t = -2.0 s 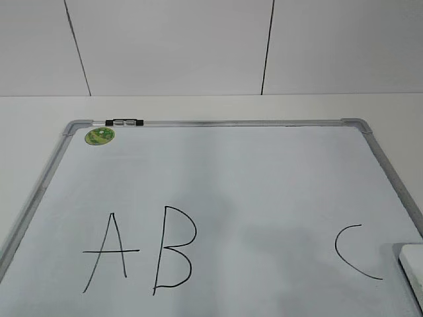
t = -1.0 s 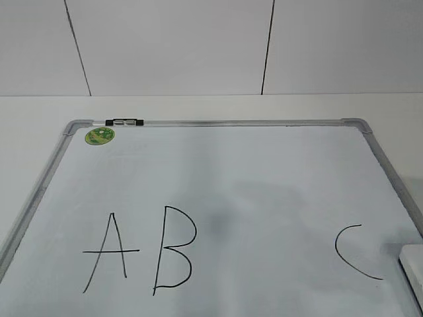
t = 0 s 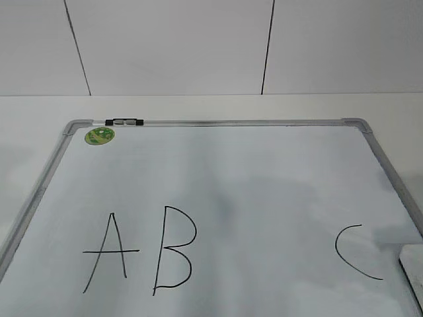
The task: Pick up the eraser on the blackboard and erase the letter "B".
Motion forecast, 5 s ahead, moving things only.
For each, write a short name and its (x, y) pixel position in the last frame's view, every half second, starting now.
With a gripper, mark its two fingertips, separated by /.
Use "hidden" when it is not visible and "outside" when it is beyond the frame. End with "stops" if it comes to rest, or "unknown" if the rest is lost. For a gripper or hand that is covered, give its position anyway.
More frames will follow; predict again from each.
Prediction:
robot's left gripper: outside outside (7, 180)/(23, 181) (34, 175)/(50, 176) (45, 179)/(60, 180) (44, 181)/(57, 182) (47, 183)/(55, 184) (51, 184)/(53, 184) stops

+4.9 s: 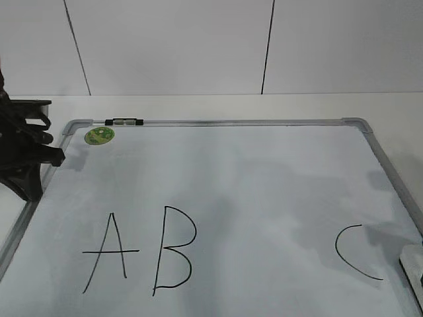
white board eraser: (420, 277) (420, 277) (420, 277) (421, 277) (420, 255) (414, 218) (329, 243) (247, 255) (221, 270) (198, 285) (178, 302)
robot's right gripper: outside (419, 297)/outside (418, 303)/outside (421, 303)/outside outside (403, 229)/outside (306, 250)/(346, 232) (227, 276)/(256, 245) (199, 302)/(223, 263) outside/(188, 293) outside/(193, 289)

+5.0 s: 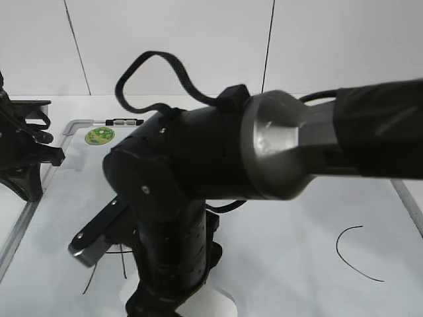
white board eraser: (178, 302) (201, 254) (205, 218) (204, 213) (203, 214) (197, 218) (191, 223) (199, 245) (206, 267) (206, 269) (196, 245)
robot's right gripper: outside/(193, 289) (189, 266)/(217, 237) (187, 220)/(216, 199) (186, 218)/(214, 199) (181, 222)/(210, 202) (178, 224)/(206, 202) (170, 237)/(198, 213) (167, 281)/(198, 250) outside/(206, 280) (188, 305)/(218, 268) (188, 275)/(219, 246)

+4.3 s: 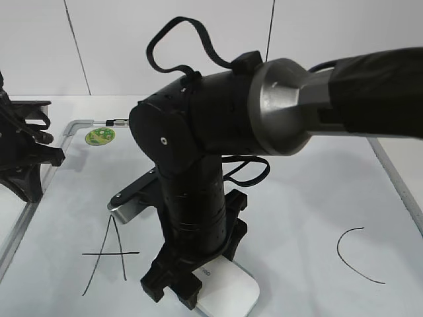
white board eraser: (210, 280) (201, 256) (191, 231) (183, 212) (185, 216) (193, 247) (192, 289) (192, 284) (192, 279) (197, 242) (198, 221)
robot's right gripper: (188, 305)/(218, 268) (185, 296)/(216, 262) (181, 248)/(211, 223) (164, 216)/(194, 197) (164, 218)/(194, 199) (171, 252)/(201, 227) outside/(200, 287) (179, 306)/(205, 265) (177, 301)/(205, 263) (185, 251)/(215, 228) (179, 227)/(208, 207)

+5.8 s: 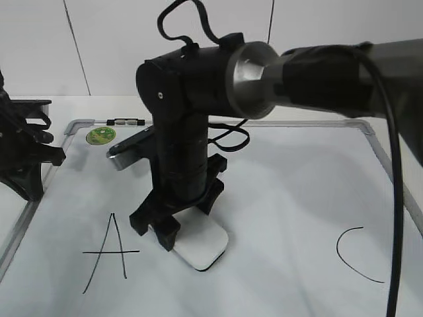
white board eraser: (188, 235) (194, 285) (201, 299) (212, 254) (253, 214) (300, 180) (348, 146) (376, 166) (388, 179) (388, 182) (389, 183)
robot's right gripper: (165, 252)/(193, 225) (169, 310)/(202, 277) outside/(213, 292) (193, 260)/(224, 236) (191, 219)/(221, 200) (233, 152)/(265, 142) (324, 144)/(360, 140) (379, 167)/(417, 167) (366, 175)/(402, 176) (366, 181)/(402, 181) (368, 182)/(404, 181)

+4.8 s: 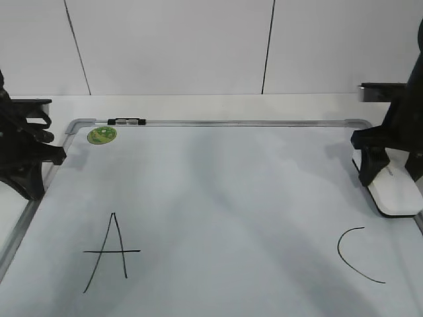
robot's left gripper: (55, 183)/(56, 183) (54, 184)/(56, 184) (54, 184)/(56, 184) (54, 184)/(56, 184) (52, 185)/(57, 185) (39, 171)/(55, 172) outside/(16, 132) outside outside stops
robot's right gripper: (367, 182)/(402, 181) (368, 183)/(403, 182) (364, 183)/(407, 182) (364, 148)/(403, 147) (373, 117)/(413, 118) (387, 91)/outside outside outside stops

